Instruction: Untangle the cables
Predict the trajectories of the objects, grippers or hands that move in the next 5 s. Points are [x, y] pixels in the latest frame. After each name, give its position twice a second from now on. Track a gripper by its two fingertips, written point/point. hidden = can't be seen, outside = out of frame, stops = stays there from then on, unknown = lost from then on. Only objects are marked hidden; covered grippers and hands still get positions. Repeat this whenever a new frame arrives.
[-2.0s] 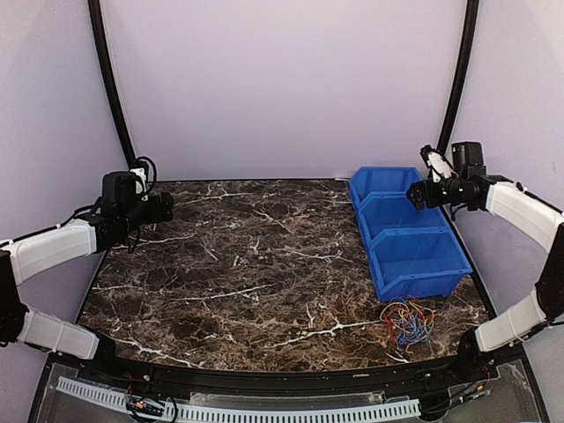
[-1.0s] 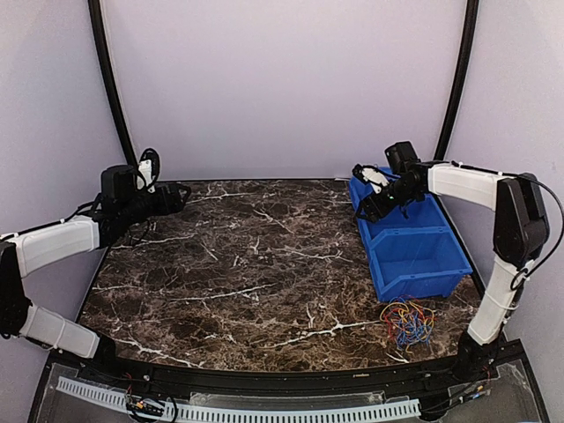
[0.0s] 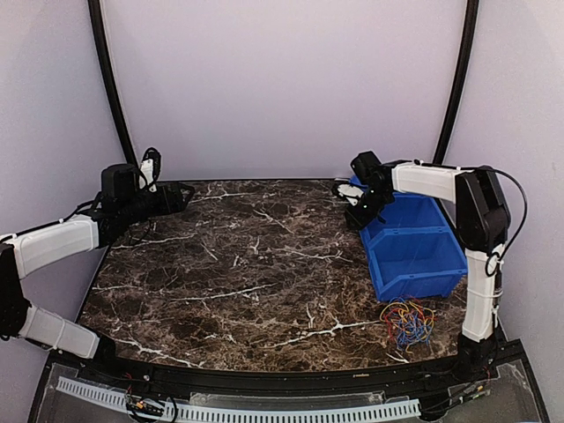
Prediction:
blue three-compartment bin: [408, 234] [408, 234] [408, 234] [404, 233] [387, 231] [370, 230] [353, 227] [332, 211] stops
short yellow cable: [406, 317] [406, 317] [406, 317] [406, 317] [406, 317] [406, 317] [406, 317] [406, 317] [406, 317] [405, 318] [369, 307]
long yellow cable: [409, 318] [409, 318] [409, 318] [409, 318] [409, 318] [409, 318] [409, 318] [409, 318] [409, 318] [408, 319] [373, 309]
red cable: [404, 320] [404, 320] [404, 320] [404, 320] [404, 320] [404, 320] [404, 320] [404, 320] [404, 320] [402, 320] [364, 310]
blue cable: [410, 329] [410, 329] [410, 329] [410, 329] [410, 329] [410, 329] [410, 329] [410, 329] [410, 329] [409, 330] [373, 320]
robot's left gripper: [173, 194]/[194, 190] [174, 194]/[195, 190] [172, 190]/[193, 186] [169, 186]/[190, 182] [169, 186]/[190, 182] [169, 186]/[190, 182] [169, 185]/[190, 181] [168, 185]/[189, 181] [193, 193]/[213, 195] [210, 204]/[228, 209] [213, 206]/[231, 212]
robot's right gripper: [349, 228]/[357, 221] [356, 228]/[365, 219] [363, 223]/[370, 218] [354, 223]/[359, 219] [320, 240]/[323, 234] [321, 253]/[326, 236] [325, 251]/[327, 244] [320, 239]/[323, 222] [382, 262]/[384, 230] [422, 325]/[415, 292] [405, 327]/[399, 308]

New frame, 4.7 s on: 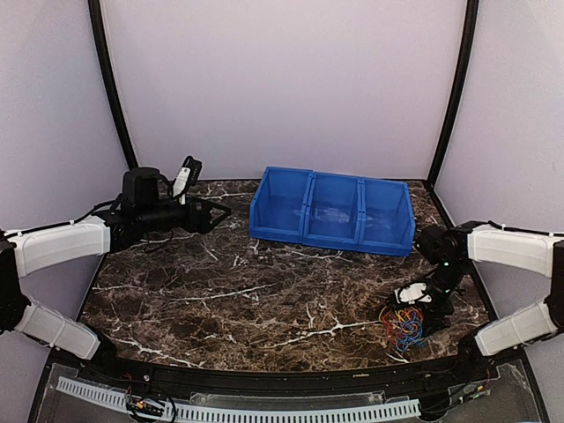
short yellow cable: [403, 318] [339, 297] [320, 291] [308, 286] [303, 284] [302, 278] [300, 273] [290, 266] [275, 246] [248, 206] [218, 144]
long yellow cable: [406, 320] [342, 299] [323, 293] [311, 289] [306, 287] [306, 284] [306, 282] [300, 283] [294, 284] stops
red cable: [399, 321] [333, 300] [315, 294] [305, 290] [300, 288] [300, 284] [299, 281] [293, 280] [286, 282] [280, 287] [281, 287]
blue cable: [408, 332] [342, 309] [323, 304] [312, 302] [307, 301] [307, 299] [307, 298] [302, 300] [296, 301] [290, 301] [292, 301]
robot's left gripper: [212, 206]/[230, 211] [219, 209]/[237, 215] [215, 236]/[229, 238] [252, 282]/[263, 282] [271, 285]/[280, 284] [282, 282]/[282, 282] [278, 254]/[278, 254] [279, 248]/[279, 248] [263, 232]/[263, 232] [233, 165]/[233, 165] [174, 70]/[175, 70]
robot's right gripper: [423, 335]/[415, 307] [360, 308]/[355, 293] [339, 286]/[329, 253] [330, 285]/[328, 261] [327, 284]/[327, 260] [330, 281]/[329, 258] [318, 254]/[319, 227] [292, 267]/[292, 243] [286, 287]/[286, 280] [284, 292]/[284, 291] [283, 293]/[284, 290]

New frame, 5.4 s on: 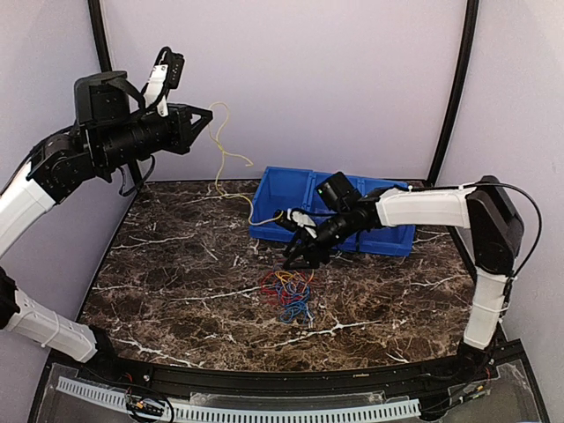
short yellow cable: [233, 169] [268, 166] [218, 153] [241, 167] [259, 159] [270, 164] [282, 185] [285, 210] stops
robot's left gripper: [210, 115]/[211, 115] [223, 130]/[224, 131] [214, 109]/[214, 109] [222, 118]/[222, 118] [240, 121]/[241, 121] [255, 123]/[256, 123] [271, 148]/[271, 148] [266, 165]/[284, 167] [231, 190]/[249, 194] [246, 243]/[258, 247] [258, 253]/[269, 257]
robot's right gripper: [286, 267]/[287, 255] [342, 221]/[346, 208] [377, 238]/[383, 225] [375, 230]/[383, 217] [376, 239]/[384, 226] [372, 243]/[379, 230] [371, 245]/[378, 231] [369, 247]/[376, 233] [352, 245]/[357, 230] [322, 267]/[323, 255] [311, 278]/[315, 267]

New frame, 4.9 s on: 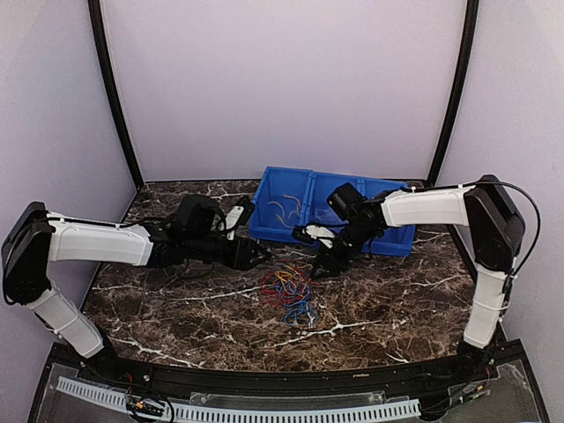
long yellow cable: [293, 281] [293, 281] [291, 278] [289, 273] [290, 267] [297, 255] [303, 227] [303, 215] [299, 232] [296, 248] [294, 254]
red cable: [285, 285] [285, 285] [285, 285] [286, 286] [286, 289] [288, 292] [294, 293] stops
robot's left gripper: [258, 254]/[269, 257] [256, 255]/[268, 258] [257, 256]/[269, 259] [261, 263]/[276, 272] [280, 254]/[293, 263] [305, 264]/[310, 270] [304, 272]/[306, 275] [302, 274]/[305, 276] [285, 244]/[296, 252] [247, 252]/[265, 261] [243, 227]/[257, 235]
robot's right gripper: [312, 277]/[315, 266] [308, 277]/[311, 270] [307, 271]/[308, 270] [301, 254]/[301, 253] [300, 253]/[300, 252] [296, 226]/[296, 226] [317, 142]/[317, 142] [323, 149]/[323, 148] [314, 173]/[314, 173] [299, 203]/[299, 202] [293, 206]/[293, 205]

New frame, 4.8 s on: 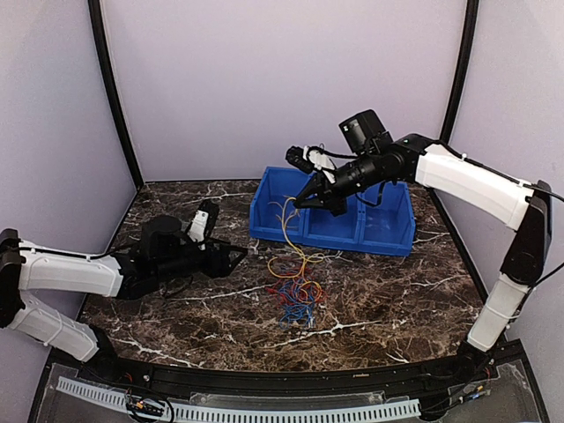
long yellow cable: [295, 254] [293, 254] [291, 254] [290, 253] [279, 243] [267, 234] [233, 199] [179, 142] [155, 133] [132, 117] [103, 105]
blue cable: [297, 303] [297, 303] [297, 303] [297, 303] [297, 303] [297, 304] [300, 306] [305, 307] [304, 305] [305, 306] [308, 307]
robot's left gripper: [231, 244]/[247, 251] [264, 216]/[276, 223] [279, 226]/[283, 227] [279, 224]/[279, 224] [262, 201]/[262, 202] [247, 196]/[247, 196] [202, 132]/[203, 132] [125, 67]/[125, 67] [94, 46]/[95, 46] [75, 31]/[76, 31] outside
robot's right gripper: [295, 205]/[295, 204] [289, 203]/[289, 203] [288, 204]/[288, 203] [288, 205]/[288, 203] [292, 249]/[294, 228] [286, 275]/[290, 259] [283, 285]/[284, 280] [283, 289]/[283, 286] [280, 287]/[280, 286] [278, 287]/[279, 284] [285, 293]/[286, 289]

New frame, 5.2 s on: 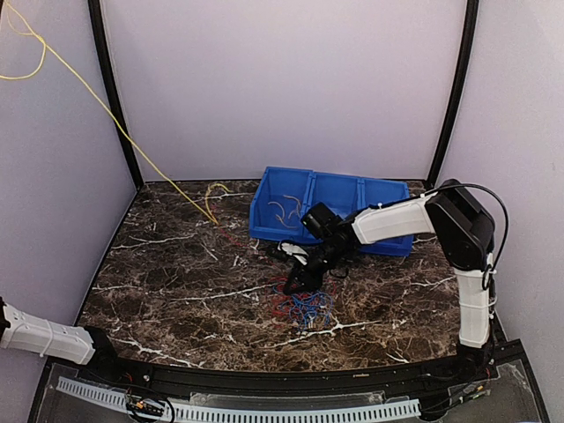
long yellow cable: [92, 101] [115, 114] [113, 115] [116, 122] [67, 128] [124, 147] [181, 167] [190, 168] [214, 149] [245, 121] [257, 113]
red cable: [284, 286] [289, 291] [309, 285] [335, 280] [353, 290] [335, 297] [317, 305] stops
blue cable: [309, 308] [309, 306] [332, 304] [362, 298] [374, 301] [359, 304] [344, 307] stops
robot's left gripper: outside outside outside outside [6, 8]/[7, 7] [66, 37]/[67, 37] [146, 86]/[146, 86] [178, 97]/[178, 97] [196, 62]/[196, 62] [236, 26]/[236, 26] [250, 28]/[250, 28]
robot's right gripper: [286, 292]/[286, 291] [289, 292]/[289, 291] [304, 290]/[304, 289] [344, 281]/[344, 280] [362, 283]/[363, 282] [355, 290]/[355, 289] [317, 299]/[317, 284] [342, 263]/[347, 233] [368, 267]/[377, 245] stops

